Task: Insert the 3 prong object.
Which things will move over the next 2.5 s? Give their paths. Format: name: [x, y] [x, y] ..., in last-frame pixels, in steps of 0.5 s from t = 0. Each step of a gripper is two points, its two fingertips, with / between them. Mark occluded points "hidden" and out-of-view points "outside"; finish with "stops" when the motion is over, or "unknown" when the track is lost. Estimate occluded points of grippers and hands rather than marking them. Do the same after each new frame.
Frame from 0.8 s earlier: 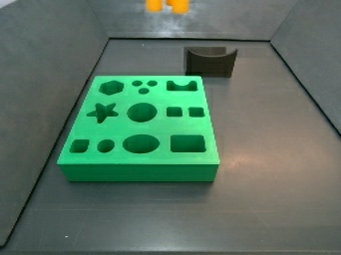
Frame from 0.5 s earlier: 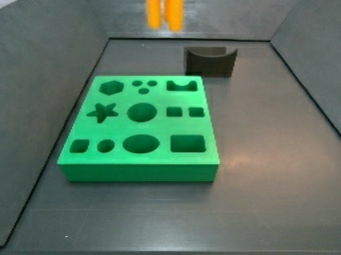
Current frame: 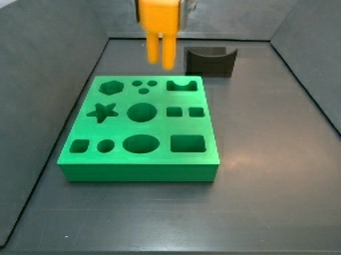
orange three-prong object: [160, 28] [145, 50] [143, 53] [142, 55] [143, 60] [143, 65]
gripper: [171, 25]/[149, 21] [153, 49]/[137, 44] [147, 55]/[134, 48] [147, 55]/[134, 49] [146, 58]/[133, 51] [149, 73]/[138, 66]

